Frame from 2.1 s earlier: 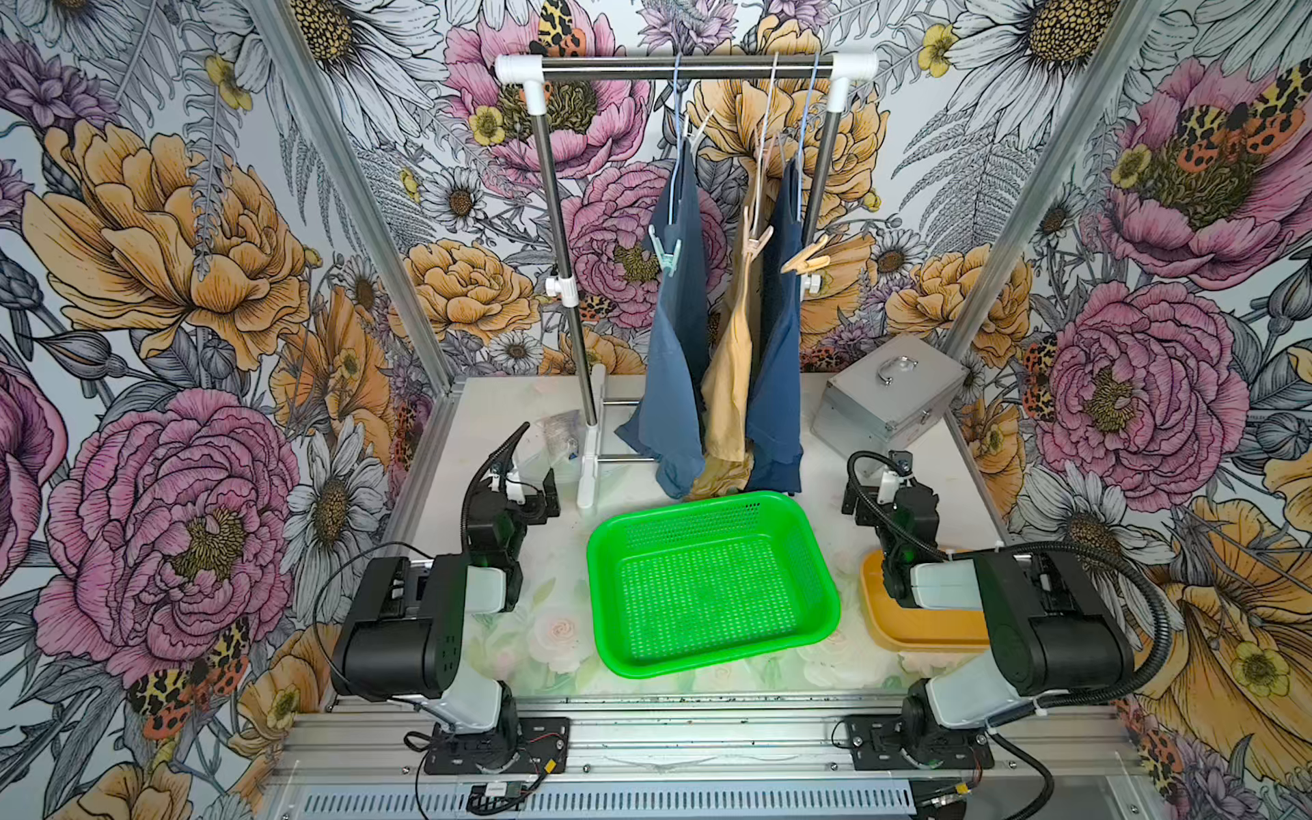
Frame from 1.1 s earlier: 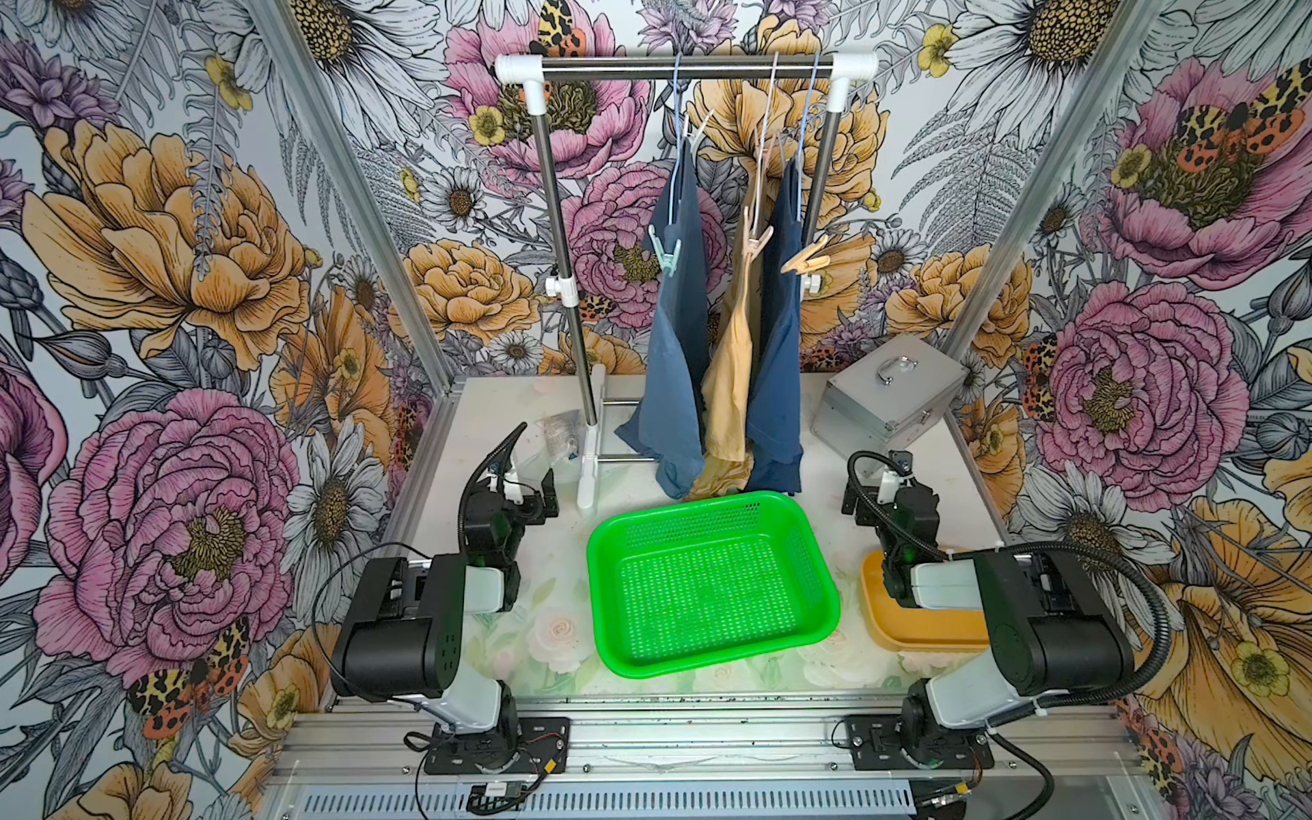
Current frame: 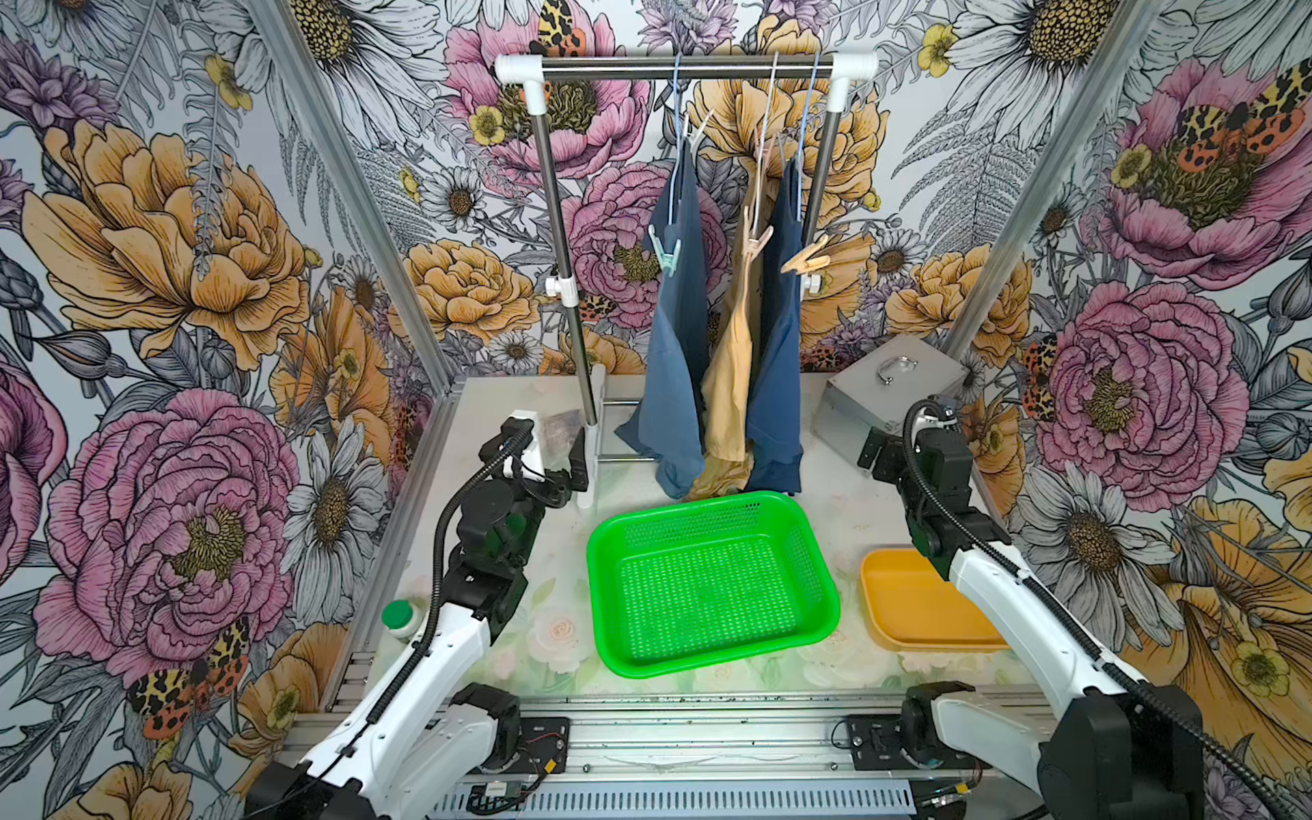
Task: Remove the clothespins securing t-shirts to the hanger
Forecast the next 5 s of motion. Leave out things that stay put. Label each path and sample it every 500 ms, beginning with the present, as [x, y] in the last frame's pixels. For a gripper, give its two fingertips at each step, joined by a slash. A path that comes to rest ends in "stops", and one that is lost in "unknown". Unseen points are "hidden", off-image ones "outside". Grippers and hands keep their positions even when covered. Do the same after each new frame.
navy t-shirt: [775, 348] [775, 348] [775, 348] [775, 348] [776, 348] [783, 343] [793, 339] [793, 338] [795, 338] [803, 336] [809, 333]
yellow clothespin: [806, 258] [806, 258] [806, 258] [806, 258] [808, 258] [825, 258] [840, 256] [840, 256] [842, 254] [851, 242] [858, 226]
robot's left gripper: [521, 423]/[582, 431] [596, 378]/[659, 405] [623, 294]/[688, 321] [654, 202]/[719, 231] [686, 174]/[747, 199] [698, 183]/[756, 207] [704, 176]/[766, 204] stops
robot's right gripper: [873, 430]/[930, 445] [850, 387]/[911, 397] [814, 345]/[877, 351] [779, 308]/[845, 312] [777, 305]/[843, 308] [805, 308]/[851, 311] [825, 301]/[847, 302] [822, 303]/[832, 303] [827, 302]/[830, 302] [840, 292]/[843, 292] [844, 277]/[847, 277]

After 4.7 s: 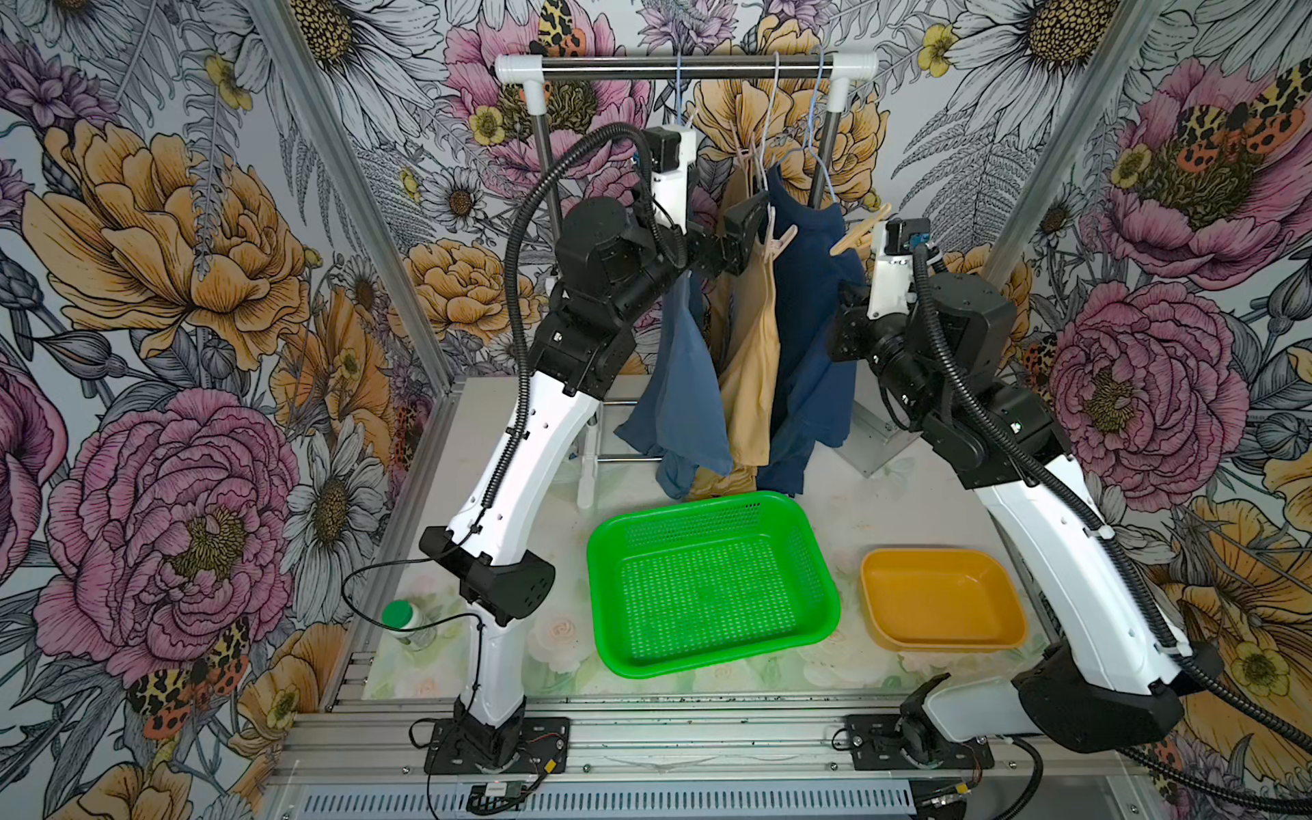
navy t-shirt: [808, 334] [810, 332] [814, 330] [824, 330] [852, 329] [903, 330] [971, 336] [938, 341] [833, 351] [756, 425] [740, 463]
light blue wire hanger: [812, 162] [812, 158] [816, 154] [832, 154] [870, 150] [947, 145] [1031, 143] [983, 139] [849, 138] [735, 224] [716, 292]
yellow clothespin: [857, 234] [859, 219] [871, 211] [898, 218] [951, 223] [1054, 237] [1187, 264] [1177, 253] [1058, 222] [899, 291] [860, 347]
grey clothespin: hidden [740, 152] [742, 154] [764, 158] [795, 151] [848, 130] [897, 99] [819, 89] [667, 105] [601, 205] hidden
robot's left gripper: [699, 173]/[765, 196] [699, 173]/[764, 196] [697, 167]/[763, 190] [699, 161]/[765, 182] [715, 177]/[777, 199] [721, 212]/[783, 240] [723, 245]/[786, 280] [659, 290]/[725, 325] [607, 329]/[676, 360] [591, 349]/[660, 378] [592, 354]/[660, 382]
robot's right gripper: [844, 283]/[847, 283] [846, 273]/[849, 273] [856, 267]/[859, 267] [877, 278]/[880, 278] [917, 289]/[921, 288] [1006, 306]/[1010, 305] [1126, 343]/[1130, 342] [1218, 342]/[1222, 339] [1003, 314]/[1005, 311] [856, 361]/[857, 359] [816, 416]/[817, 414]

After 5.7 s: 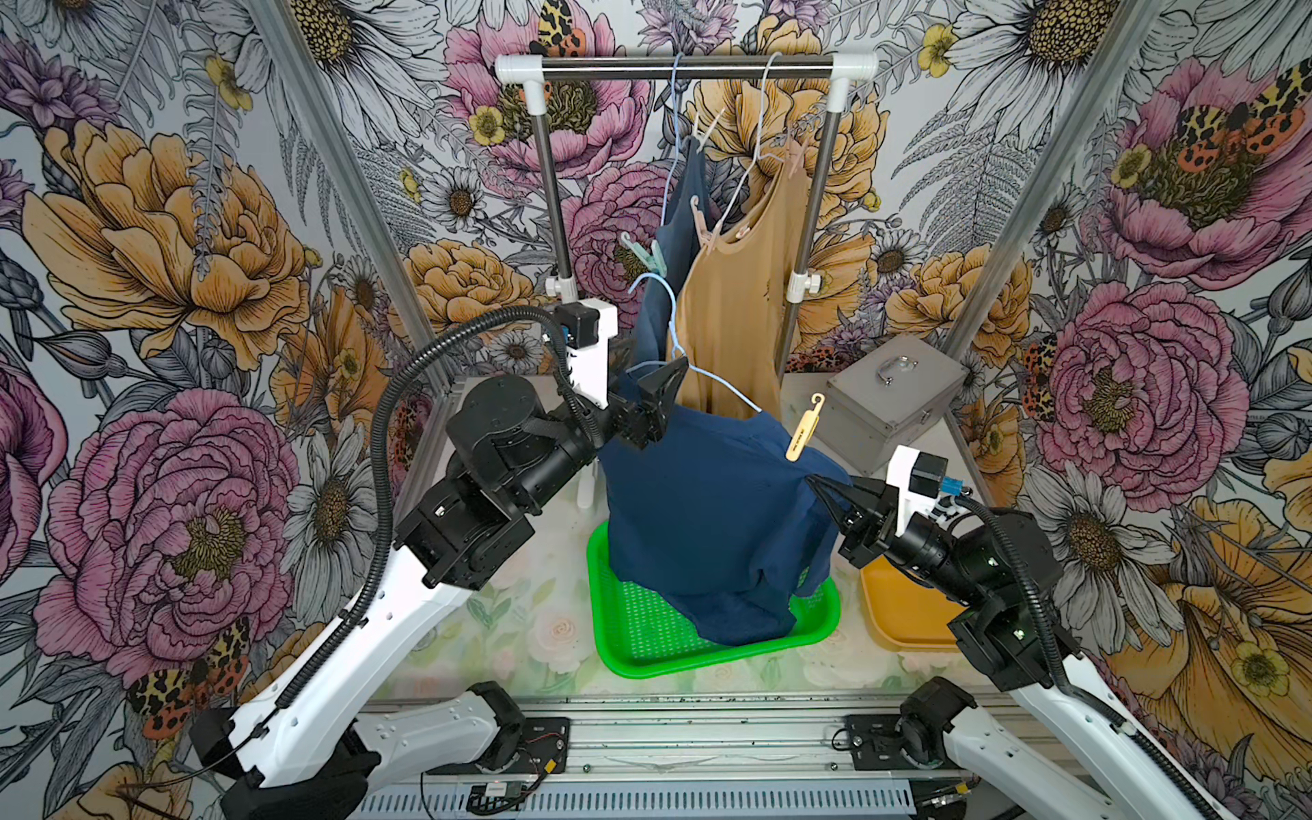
navy t-shirt: [718, 517] [718, 517] [715, 517] [701, 524] [695, 536] stops
light blue wire hanger: [691, 387] [693, 387] [694, 387] [684, 410] [675, 442] [674, 456] stops
yellow clothespin: [806, 426] [808, 428] [812, 421] [797, 433] [778, 461] stops
robot's left gripper: [638, 342]/[685, 362] [670, 321]/[693, 331] [682, 323]/[685, 325] [670, 353]/[673, 355] [681, 405]/[683, 407] [676, 420]/[678, 423] stops
robot's right gripper: [808, 473]/[810, 471] [811, 475]/[812, 473] [809, 475]/[811, 473] [808, 497]/[851, 441] [782, 473]/[822, 430] [774, 510]/[805, 475] [759, 494]/[782, 463] [764, 493]/[778, 469] [759, 493]/[773, 469] [767, 486]/[775, 471] [771, 485]/[777, 474]

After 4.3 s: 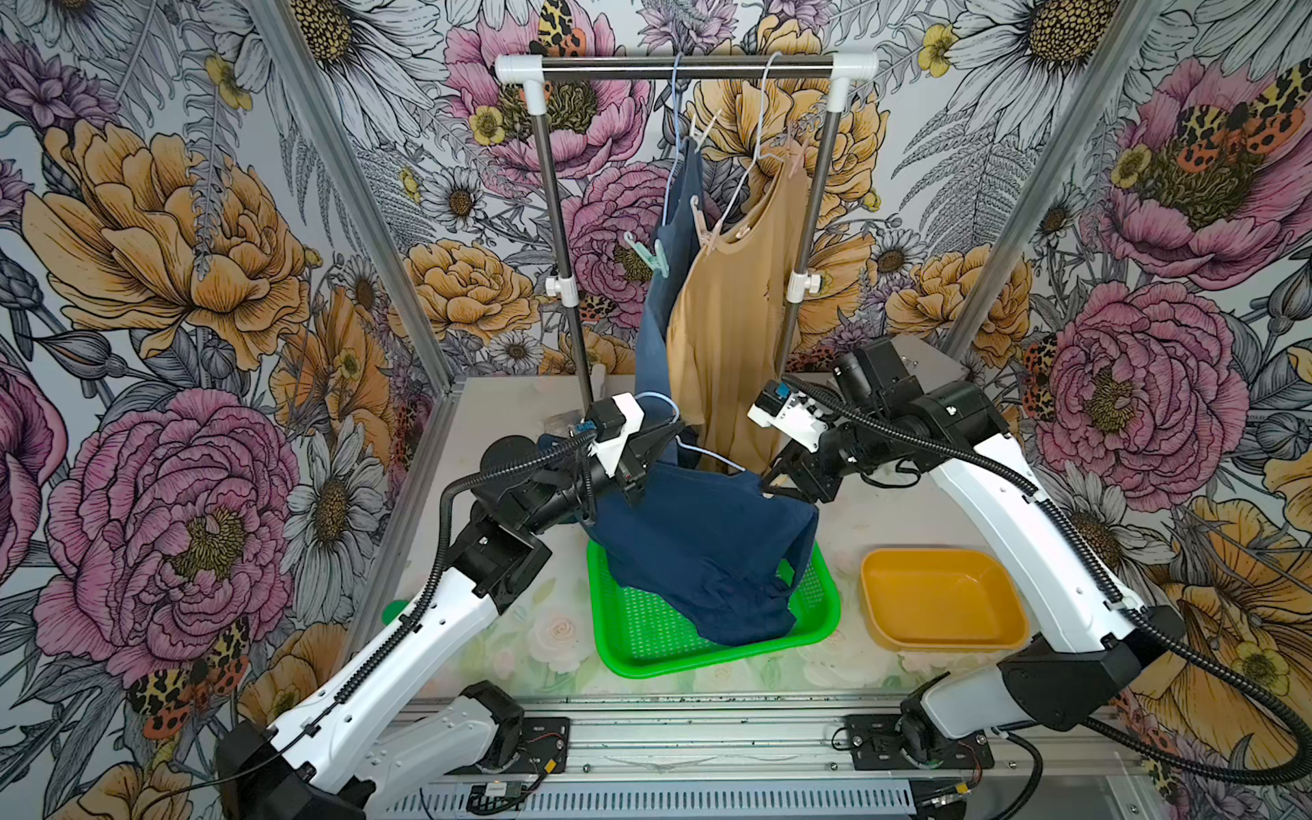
light blue wire hanger: [674, 455] [676, 453] [681, 451] [686, 450] [690, 452] [691, 455] [691, 455] [691, 455] [691, 455] [693, 456] [702, 461]
yellow clothespin: [779, 471] [781, 469] [785, 469] [790, 469] [790, 476] [789, 481] [789, 482] [789, 482] [789, 482] [797, 477] [836, 481]
robot's left gripper: [680, 419]/[682, 422] [681, 418]/[683, 420] [682, 416]/[684, 419] [692, 415]/[694, 417] [696, 420]/[698, 423] [698, 423]/[700, 426] stops
robot's right gripper: [763, 488]/[774, 469] [769, 485]/[776, 474] [775, 483]/[782, 472] [780, 481]/[787, 470] [779, 498]/[792, 475] [784, 498]/[797, 472] [778, 491]/[788, 469] [783, 488]/[792, 469] [787, 488]/[792, 476] [791, 483]/[796, 472] [834, 474]/[842, 464]

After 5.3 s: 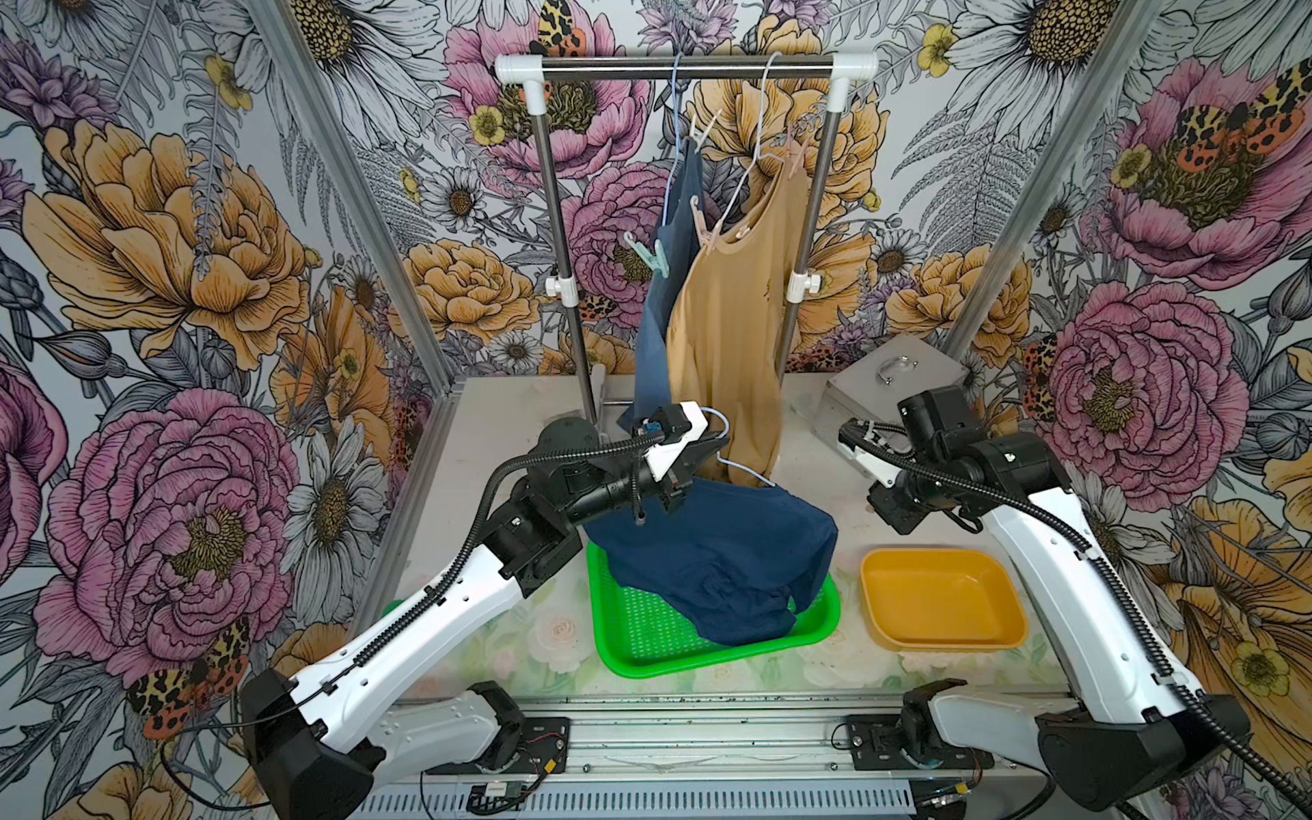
yellow clothespin: [877, 498] [906, 543] [913, 561] [913, 574] [914, 586] stops
robot's left gripper: [725, 436]/[727, 439] [722, 454]/[724, 457] [724, 457]/[726, 460] [724, 457]/[726, 460] [723, 458]/[725, 461] [720, 458]/[722, 461] [735, 460]/[736, 463] [746, 447]/[748, 450] [740, 434]/[742, 436] [740, 430]/[742, 433] [731, 419]/[738, 430]
robot's right gripper: [877, 503]/[885, 494] [918, 556]/[928, 550] [923, 592]/[932, 585] [913, 590]/[924, 582] [900, 596]/[918, 583] [902, 570]/[927, 552] [873, 514]/[902, 494] [785, 472]/[804, 441] [726, 460]/[735, 437] [710, 461]/[712, 451] [710, 454]/[711, 451]

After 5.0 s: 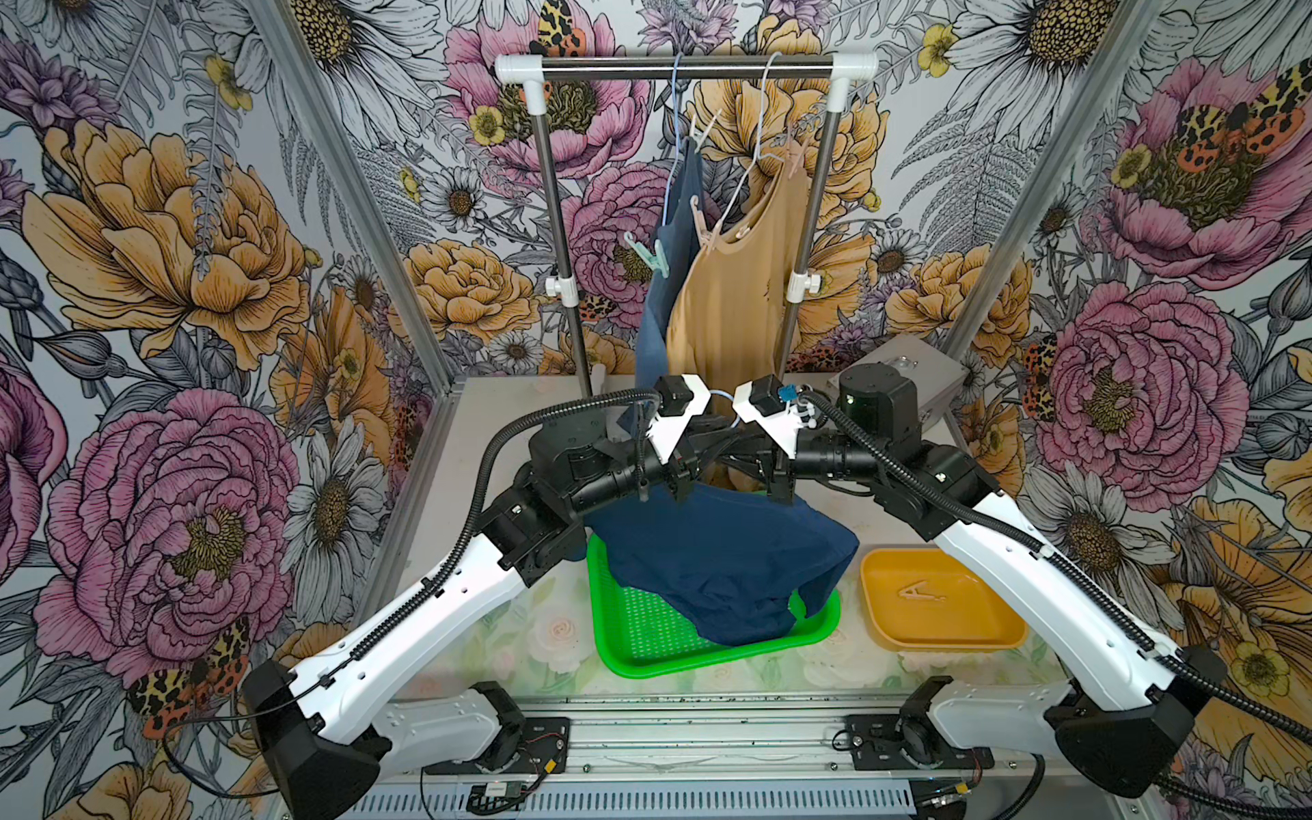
navy t-shirt: [718, 553] [724, 545] [740, 547] [750, 569] [753, 574] [754, 575] [754, 576] [749, 577] [743, 579] stops
light blue wire hanger: [728, 459] [732, 451] [746, 469] [750, 507] [751, 521] [753, 525] [754, 529] [747, 530] [739, 530] stops
grey clothespin: hidden hidden [650, 469] [661, 511] [663, 525] [665, 529] [666, 533] [657, 526] [648, 519] [640, 512] [650, 521]
robot's left gripper: [731, 419]/[738, 430] [654, 395]/[683, 431] [605, 399]/[639, 438] [620, 466]/[641, 516] [656, 503]/[665, 552] [662, 517]/[666, 551] [668, 523]/[670, 547] [669, 525]/[670, 537] [641, 501]/[644, 511] [634, 499]/[638, 509] [652, 511]/[655, 521]
robot's right gripper: [710, 454]/[711, 451] [718, 441]/[719, 438] [740, 460]/[740, 457] [740, 501]/[741, 498] [740, 517]/[740, 513] [741, 519]/[741, 516] [741, 520]/[741, 516] [741, 519]/[741, 516] [742, 513]/[742, 509] [700, 522]/[701, 519] [703, 521]/[708, 508]

